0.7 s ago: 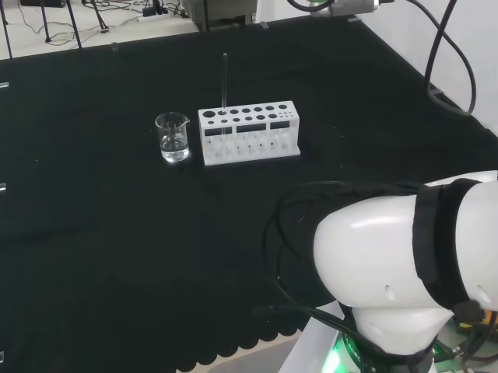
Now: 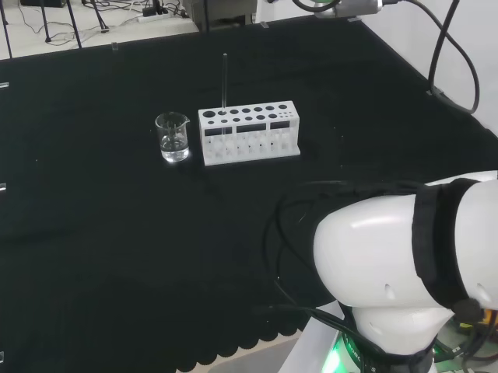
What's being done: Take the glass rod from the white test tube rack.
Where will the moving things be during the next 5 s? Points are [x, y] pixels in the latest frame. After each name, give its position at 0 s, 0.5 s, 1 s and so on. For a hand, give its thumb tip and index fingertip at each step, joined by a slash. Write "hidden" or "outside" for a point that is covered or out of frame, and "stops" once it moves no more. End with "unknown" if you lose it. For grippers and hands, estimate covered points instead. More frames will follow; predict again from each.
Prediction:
white robot hand: outside [268, 2]/[269, 0] [256, 4]/[257, 0] [241, 6]/[242, 0] [230, 14]/[231, 2] [222, 30]/[224, 7] [215, 46]/[217, 12] [212, 59]/[213, 20] [213, 68]/[214, 31] [215, 73]/[216, 40] [215, 70]/[217, 47]

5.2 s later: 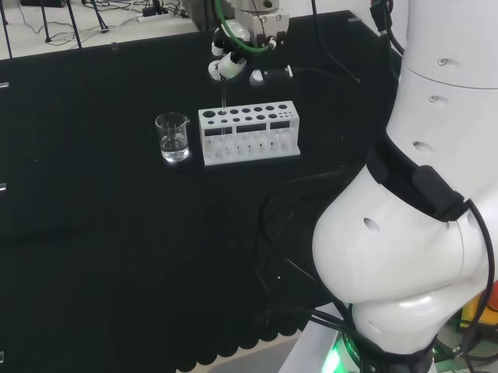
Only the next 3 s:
clear glass rod: [224, 103] [224, 103] [222, 103] [222, 102] [221, 92] [220, 75] [213, 57]
white robot hand: [215, 69]/[217, 50] [217, 70]/[219, 55] [218, 69]/[216, 60] [217, 67]/[214, 59] [215, 56]/[212, 50] [214, 41]/[210, 35] [208, 21]/[204, 14]

